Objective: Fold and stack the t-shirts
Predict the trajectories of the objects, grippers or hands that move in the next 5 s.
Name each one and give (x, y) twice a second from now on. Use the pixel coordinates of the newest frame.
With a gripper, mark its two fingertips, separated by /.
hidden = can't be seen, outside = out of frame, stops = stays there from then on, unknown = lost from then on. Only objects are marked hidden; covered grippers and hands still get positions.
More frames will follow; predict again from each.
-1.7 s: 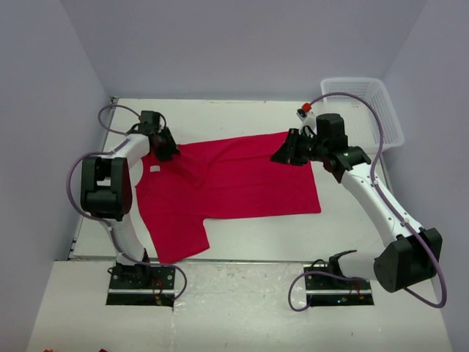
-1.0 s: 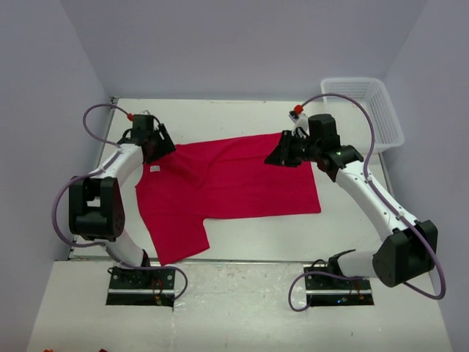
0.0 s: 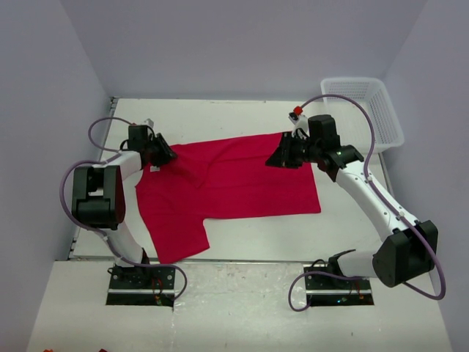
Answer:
robot's left gripper: (173, 160)/(177, 156) (182, 158)/(186, 155) (199, 151)/(203, 148) (185, 151)/(190, 148) (179, 150)/(185, 148) (185, 155)/(189, 153) (188, 153)/(188, 153) (186, 156)/(186, 156) (182, 161)/(182, 161) (173, 179)/(173, 179) (173, 191)/(177, 187)
robot's right gripper: (266, 163)/(268, 163) (266, 162)/(267, 162) (266, 162)/(267, 162) (265, 162)/(267, 162) (266, 162)/(267, 163) (266, 163)/(267, 163) (266, 163)/(267, 163) (265, 163)/(267, 163) (265, 163)/(266, 163) (266, 163)/(267, 163) (251, 174)/(258, 174)

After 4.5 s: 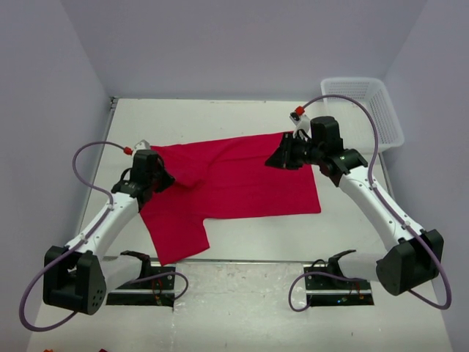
robot's left gripper: (174, 179)/(174, 179) (173, 191)/(177, 188) (181, 173)/(181, 173) (168, 173)/(168, 173) stops
robot's right gripper: (266, 163)/(267, 163) (254, 172)/(261, 172) (211, 176)/(216, 176) (197, 180)/(203, 180) (196, 185)/(202, 185) (196, 184)/(202, 185) (200, 182)/(206, 182) (197, 179)/(201, 179) (198, 183)/(204, 183) (200, 182)/(200, 182) (203, 181)/(203, 181)

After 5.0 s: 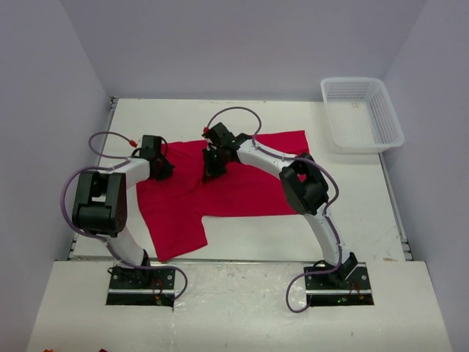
red t-shirt: (221, 186) (221, 186) (218, 187) (218, 187) (218, 187) (218, 186) (218, 184) (218, 185) (218, 184) (218, 180) (219, 174)
robot's left gripper: (171, 174)/(171, 174) (170, 175)/(170, 175) (169, 174)/(172, 172) (165, 186)/(169, 184) (162, 199)/(162, 199) (170, 195)/(170, 195) (172, 189)/(172, 189) (175, 184)/(175, 184) (185, 174)/(185, 174) (186, 164)/(186, 164) (190, 154)/(190, 154)
robot's right gripper: (203, 181)/(203, 181) (212, 190)/(214, 189) (224, 186)/(233, 184) (278, 197)/(290, 199) (284, 202)/(284, 202) (283, 199)/(283, 199) (276, 195)/(276, 195) (263, 175)/(263, 175) (259, 174)/(259, 174) (259, 187)/(259, 187) (258, 183)/(258, 183)

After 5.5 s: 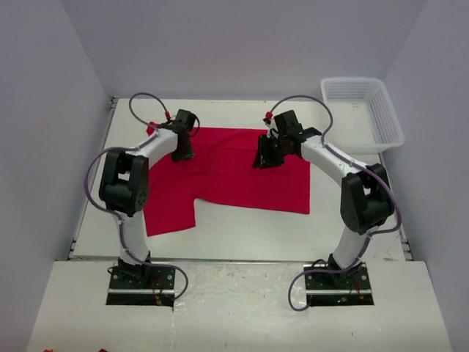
robot's left gripper: (180, 161)/(187, 159) (162, 184)/(172, 179) (161, 222)/(168, 215) (149, 232)/(155, 225) (143, 239)/(151, 232) (145, 236)/(151, 232) (145, 237)/(152, 232) (148, 235)/(152, 232) (152, 232)/(152, 232) (157, 215)/(157, 215) (156, 215)/(156, 215)
robot's right gripper: (253, 167)/(260, 167) (262, 179)/(274, 179) (267, 187)/(278, 185) (268, 190)/(278, 188) (268, 190)/(278, 188) (269, 190)/(279, 188) (269, 189)/(279, 187) (272, 189)/(282, 186) (273, 186)/(285, 186) (273, 198)/(288, 204) (285, 198)/(300, 208)

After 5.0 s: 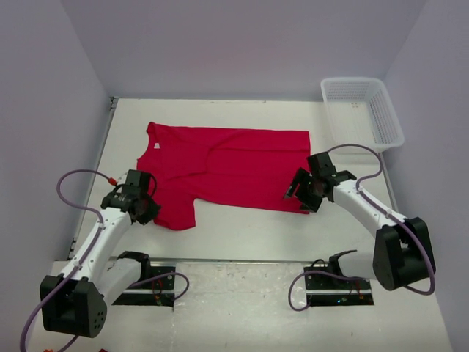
red t-shirt: (220, 172) (221, 172) (221, 172) (221, 172) (222, 172) (223, 172) (226, 167) (227, 161) (228, 156) stops
robot's left gripper: (156, 216)/(156, 216) (157, 210)/(157, 210) (159, 208)/(159, 208) (159, 208)/(159, 208) (151, 203)/(151, 203) (147, 203)/(147, 203) (150, 177)/(150, 177) (153, 151)/(153, 151) (147, 131)/(147, 131) (151, 125)/(151, 125) (159, 126)/(159, 126)
robot's right gripper: (284, 198)/(299, 208) (299, 199)/(311, 211) (300, 208)/(309, 216) (304, 212)/(305, 213) (308, 211)/(308, 211) (311, 207)/(311, 207) (314, 187)/(314, 187) (314, 171)/(314, 171) (312, 160)/(312, 160) (310, 150)/(310, 150) (309, 151)/(309, 151)

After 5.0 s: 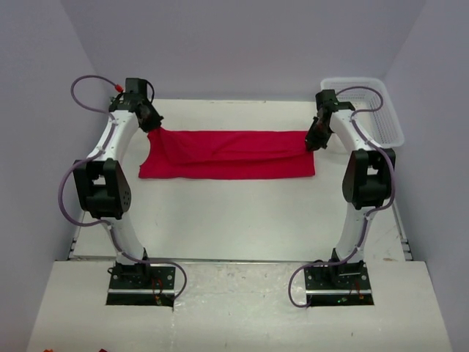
robot's left gripper: (159, 126)/(159, 126) (164, 124)/(164, 124) (153, 112)/(162, 107) (162, 114)/(163, 113) (177, 153)/(181, 151) (173, 161)/(177, 160) (172, 165)/(177, 164) (174, 161)/(174, 161) (176, 153)/(176, 153) (171, 154)/(178, 152) (173, 166)/(180, 163)
robot's right gripper: (309, 151)/(309, 151) (306, 145)/(308, 146) (303, 120)/(316, 126) (284, 138)/(284, 139) (279, 141)/(284, 142) (277, 143)/(283, 144) (277, 143)/(283, 145) (276, 144)/(281, 145) (274, 147)/(280, 148) stops

